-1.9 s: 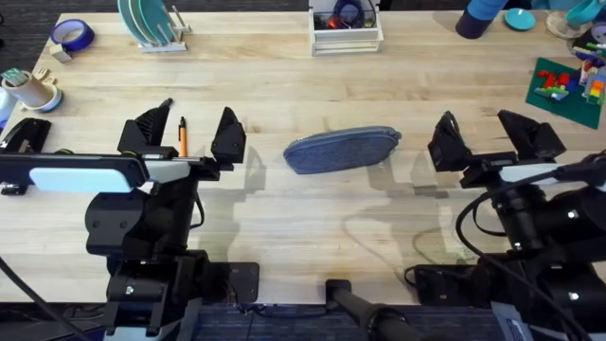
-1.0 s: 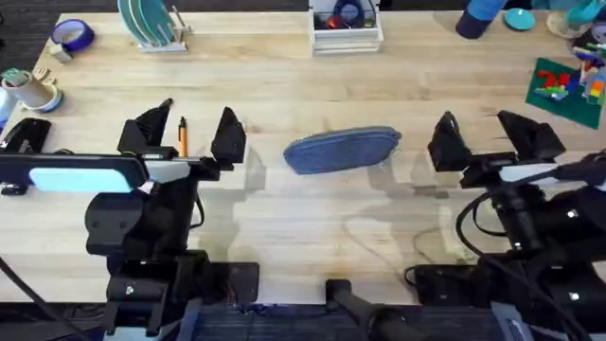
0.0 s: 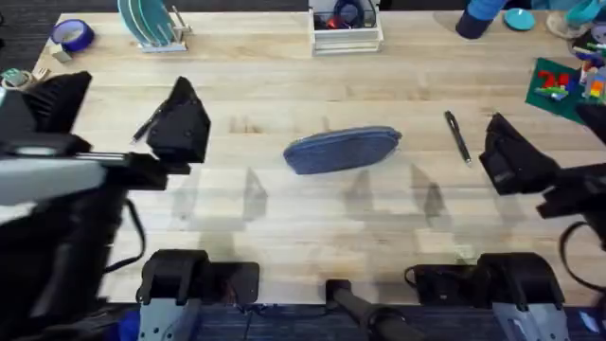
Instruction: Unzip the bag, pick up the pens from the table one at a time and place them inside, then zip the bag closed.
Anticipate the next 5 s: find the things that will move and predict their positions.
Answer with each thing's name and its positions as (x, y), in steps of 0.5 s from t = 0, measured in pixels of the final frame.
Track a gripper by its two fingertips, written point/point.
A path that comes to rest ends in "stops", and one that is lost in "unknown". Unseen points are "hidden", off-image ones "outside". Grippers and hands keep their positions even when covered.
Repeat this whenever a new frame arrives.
robot's left gripper: (90, 75)/(175, 78) (1, 8)/(122, 15) (37, 6)/(143, 13) (66, 34)/(162, 47) (126, 72)/(197, 109) (192, 84)/(231, 143) (231, 91)/(256, 146) (261, 118)/(275, 169) (278, 128)/(287, 172) (289, 133)/(295, 171) (294, 132)/(298, 170)
robot's right gripper: (502, 115)/(578, 105) (530, 96)/outside (518, 73)/(595, 57) (508, 74)/(581, 58) (508, 74)/(581, 58) (508, 74)/(581, 58) (508, 80)/(580, 64) stops

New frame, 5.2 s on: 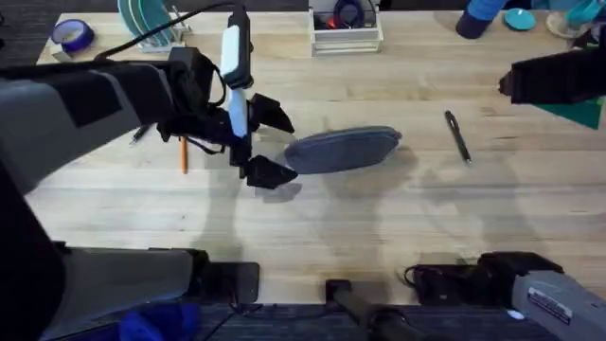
robot's left gripper: (294, 132)/(298, 170) (294, 132)/(298, 170) (296, 148)/(296, 151) stops
robot's right gripper: (508, 80)/(580, 64) (508, 80)/(580, 64) (508, 80)/(579, 64) (508, 80)/(580, 63) (503, 96)/(567, 48) (464, 119)/(478, 56) (446, 130)/(437, 81) (429, 136)/(415, 91) (399, 151)/(393, 111) (397, 151)/(392, 111) (397, 164)/(387, 124)

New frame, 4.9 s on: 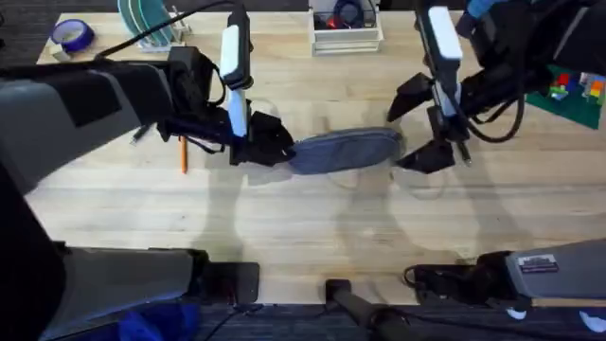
robot's right gripper: (396, 159)/(389, 120) (397, 163)/(386, 122) (396, 160)/(387, 125) (391, 141)/(391, 141) (397, 144)/(397, 144) (400, 138)/(400, 138) (398, 137)/(398, 136) (391, 129)/(391, 129) (365, 126)/(365, 126) (337, 133)/(337, 133) (323, 137)/(323, 137)

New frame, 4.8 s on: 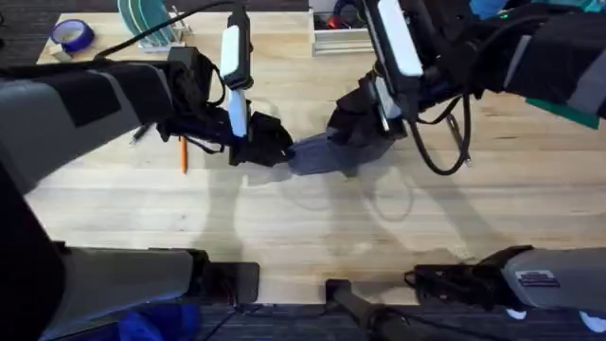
robot's left gripper: (295, 150)/(295, 150) (295, 150)/(295, 150) (295, 150)/(296, 150) (296, 150)/(296, 150) (295, 146)/(296, 155) (294, 132)/(298, 170) (286, 129)/(293, 165) (257, 121)/(269, 172) (236, 143)/(262, 206) (230, 146)/(258, 208) (230, 146)/(258, 208)
robot's right gripper: (328, 136)/(328, 136) (310, 143)/(310, 143) (300, 146)/(300, 146) (301, 157)/(295, 139) (306, 174)/(289, 127) (306, 174)/(289, 127) (306, 170)/(293, 123) (350, 177)/(343, 121) (382, 176)/(380, 116) (385, 148)/(385, 136) (382, 143)/(382, 143)

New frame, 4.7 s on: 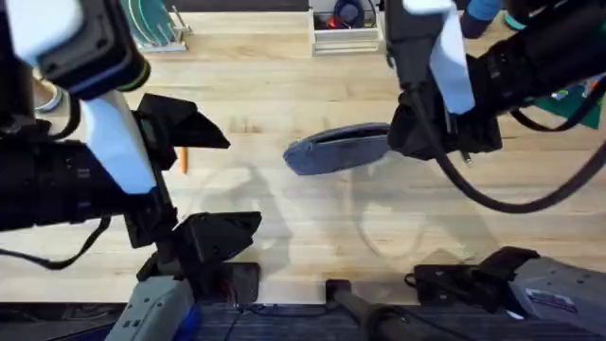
robot's right gripper: (388, 141)/(388, 141) (372, 141)/(372, 141) (380, 125)/(380, 125) (376, 130)/(376, 130) (375, 131)/(375, 131) (373, 134)/(373, 133) (365, 149)/(365, 148) (366, 159)/(361, 140) (366, 167)/(358, 134) (366, 167)/(359, 134) (378, 145)/(375, 106)

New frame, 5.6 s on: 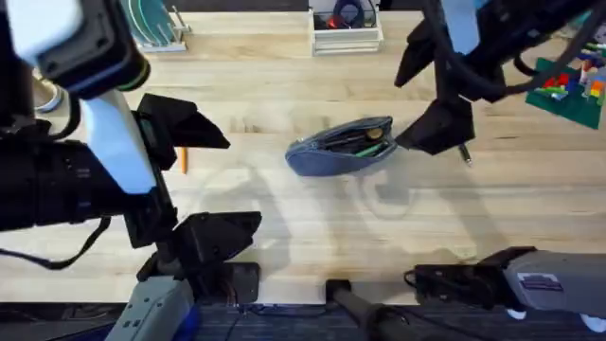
black pen: (458, 137) (458, 137) (458, 137) (458, 137) (458, 137) (458, 137) (458, 137) (457, 137) (447, 141) (447, 139) (456, 122)
robot's right gripper: (394, 136)/(395, 84) (394, 143)/(406, 98) (398, 118)/(441, 98) (430, 119)/(480, 107) (440, 124)/(487, 119) (434, 128)/(476, 126) (428, 130)/(468, 128) (438, 132)/(458, 131) (446, 133)/(446, 133) (444, 135)/(444, 135) (453, 106)/(453, 106)

